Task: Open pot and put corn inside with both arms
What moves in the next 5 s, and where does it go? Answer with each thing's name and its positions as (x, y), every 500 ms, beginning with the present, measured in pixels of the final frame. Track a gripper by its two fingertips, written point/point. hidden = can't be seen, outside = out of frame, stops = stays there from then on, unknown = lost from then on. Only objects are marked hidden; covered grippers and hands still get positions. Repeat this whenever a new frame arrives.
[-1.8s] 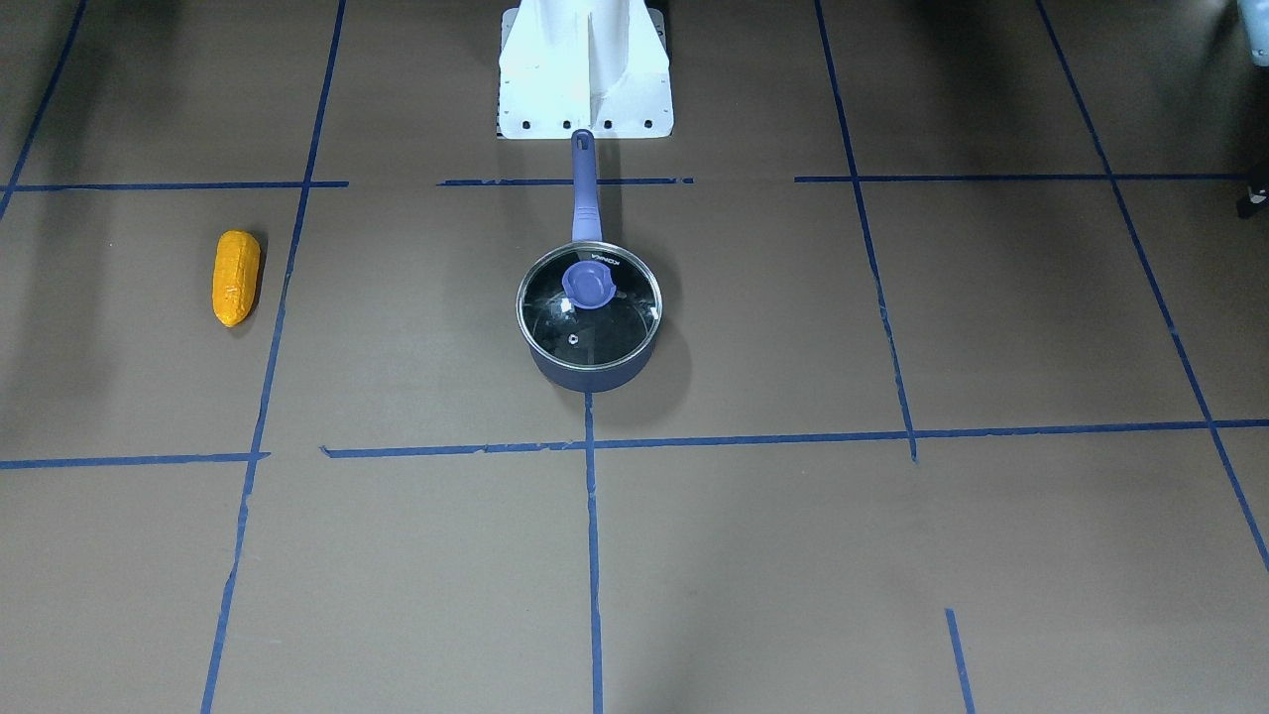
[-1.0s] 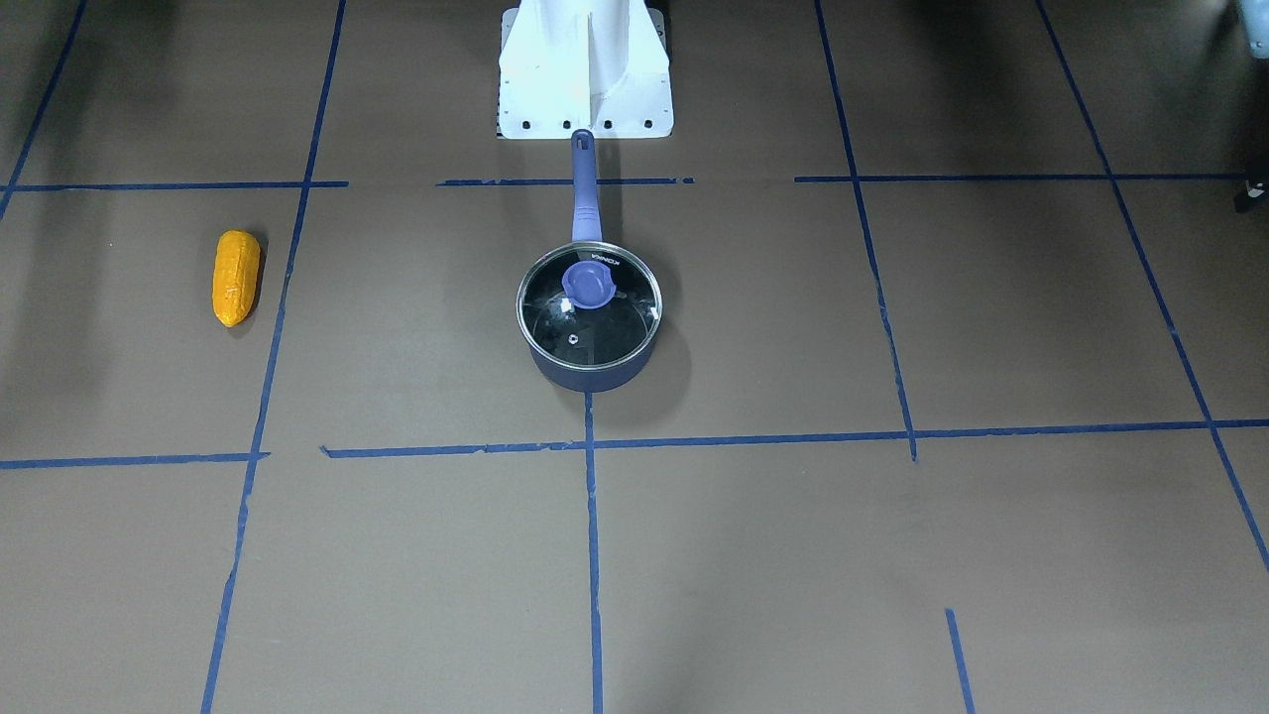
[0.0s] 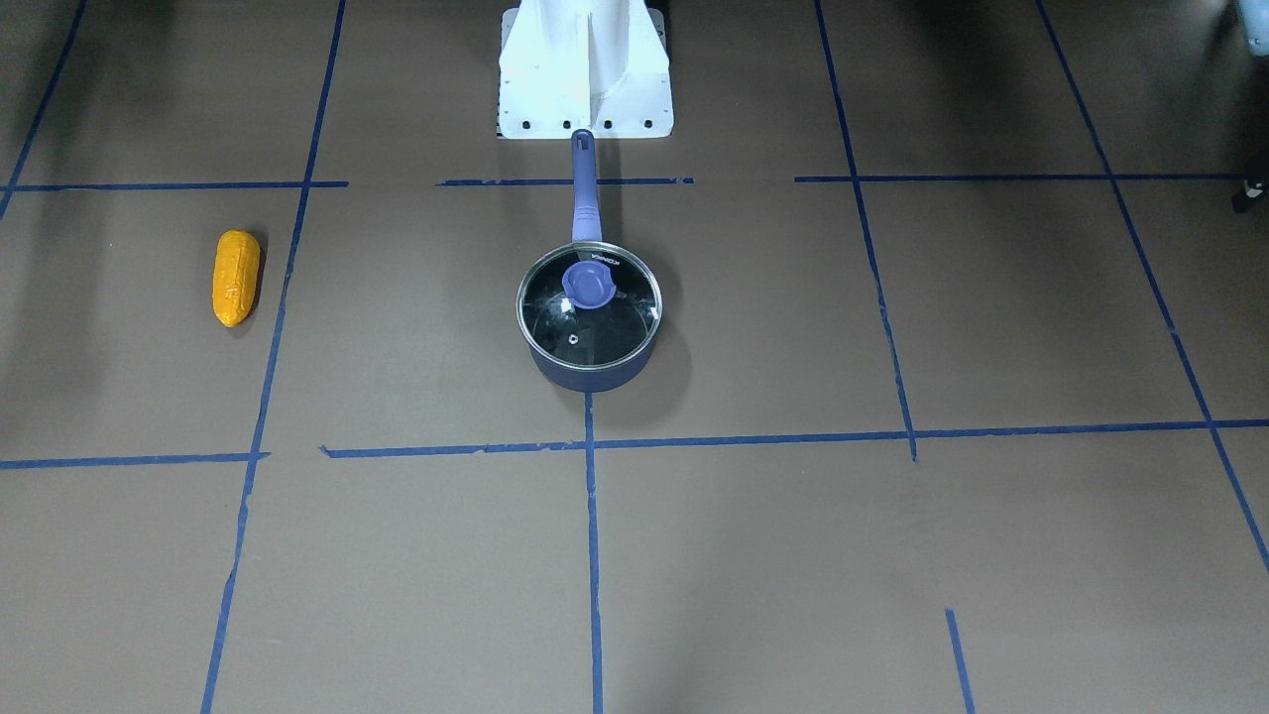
glass lid with blue knob: (589, 303) (589, 303) (589, 303) (589, 303) (589, 303) (589, 303) (594, 299) (600, 293) (607, 287) (663, 293) (741, 304)
robot's left gripper: outside/(1238, 209) (1262, 236)/(1185, 227) (1057, 251)/(986, 242) (792, 218)/(720, 217) (672, 227)/(598, 233) (621, 268)/(546, 277) (617, 287)/(544, 296) (613, 295)/(556, 303) (608, 281)/(557, 286) (737, 256)/(685, 257) (818, 285)/(771, 284)

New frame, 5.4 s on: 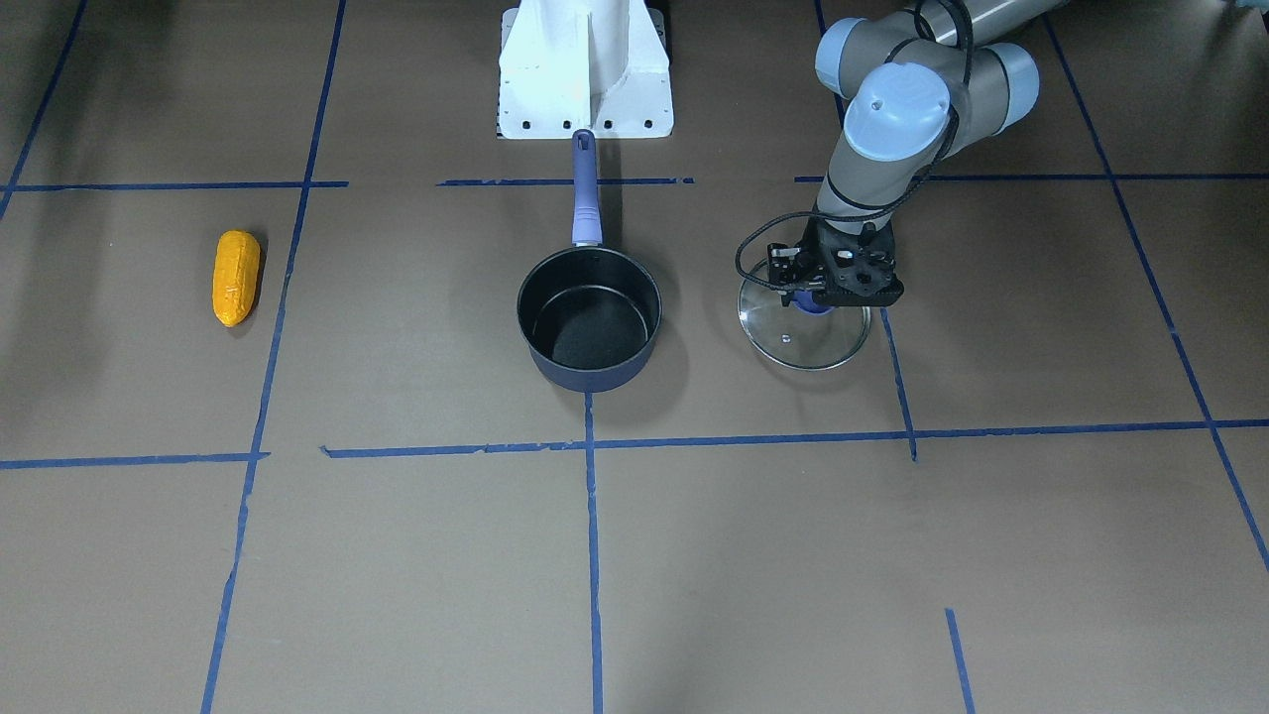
yellow corn cob: (236, 276) (236, 276) (236, 276) (236, 276) (236, 276) (240, 276) (256, 277) (283, 279) (466, 297) (576, 309) (578, 314)
robot's left gripper: (829, 305)/(785, 305) (847, 301)/(792, 301) (885, 291)/(817, 291) (964, 279)/(894, 278) (975, 279)/(905, 278) stops
robot's right gripper: outside outside outside (149, 282)/(79, 286) (234, 288)/(167, 289) (253, 285)/(188, 287) (254, 283)/(226, 285) (414, 287)/(387, 289) (578, 300)/(549, 298) (597, 315)/(568, 312) (603, 313)/(558, 307)

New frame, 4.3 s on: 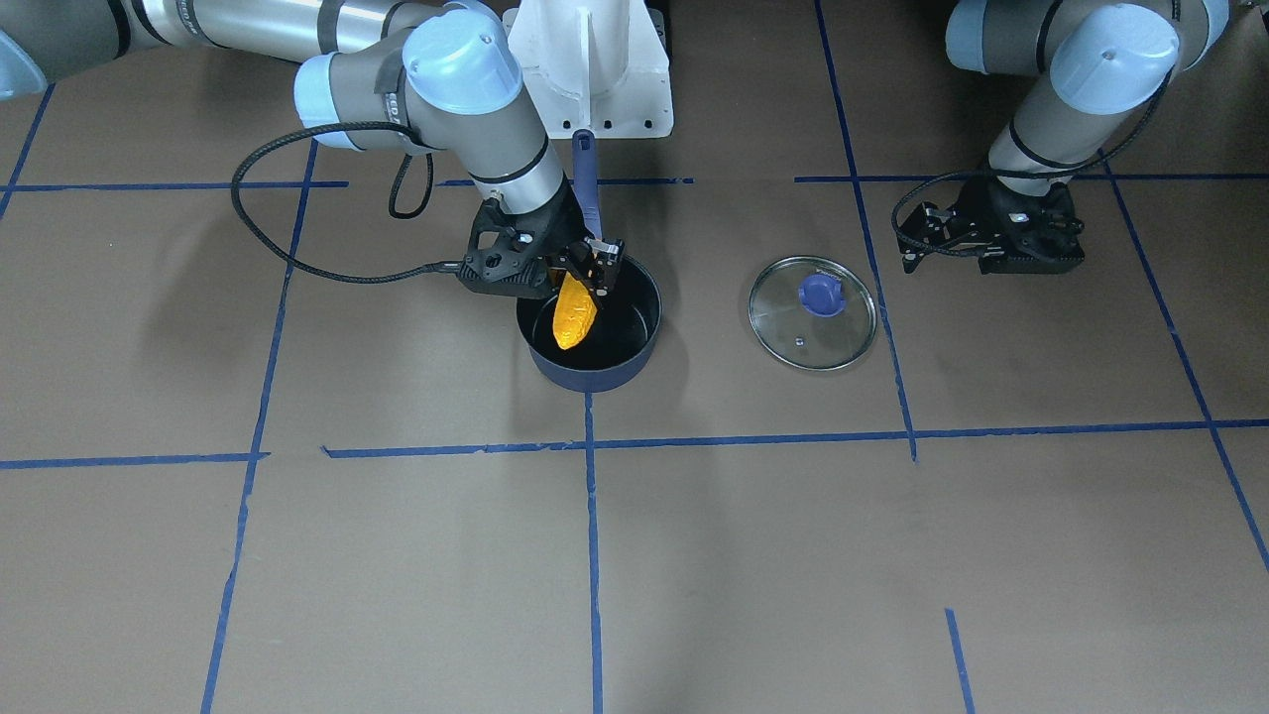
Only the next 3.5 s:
robot's left gripper: (977, 270)/(907, 270) (978, 271)/(908, 270) (997, 273)/(925, 270) (1119, 283)/(1041, 273) outside/(1226, 268) outside outside outside
robot's right gripper: (597, 310)/(569, 307) (597, 316)/(567, 312) (575, 298)/(508, 291) (319, 310)/(247, 310) (6, 316)/outside outside outside outside

